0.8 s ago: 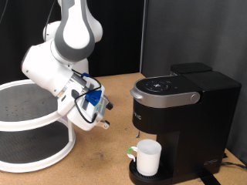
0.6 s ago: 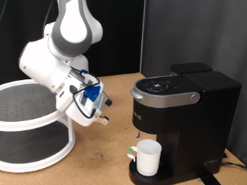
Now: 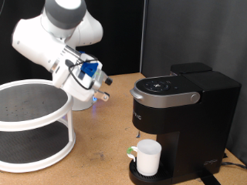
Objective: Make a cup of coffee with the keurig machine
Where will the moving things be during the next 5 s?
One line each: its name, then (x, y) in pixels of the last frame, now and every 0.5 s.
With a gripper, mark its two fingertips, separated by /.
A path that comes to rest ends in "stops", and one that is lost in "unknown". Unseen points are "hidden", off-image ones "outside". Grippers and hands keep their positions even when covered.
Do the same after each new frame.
robot gripper: (107, 97)/(110, 82) (105, 72)/(108, 59) (105, 62)/(108, 49) (118, 54)/(112, 44) (129, 51)/(116, 41) (137, 47)/(121, 36) (144, 48)/(127, 37) (151, 50)/(133, 38) (158, 51)/(139, 39) (165, 52)/(146, 40) (168, 60)/(150, 48)

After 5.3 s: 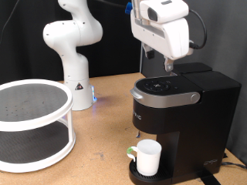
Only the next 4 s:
robot gripper: (167, 69)/(151, 57) (161, 77)/(154, 71) (160, 84)/(155, 81) (160, 85)/(156, 83) (160, 85)/(156, 83) (158, 86)/(155, 84) (156, 87)/(153, 84) stops

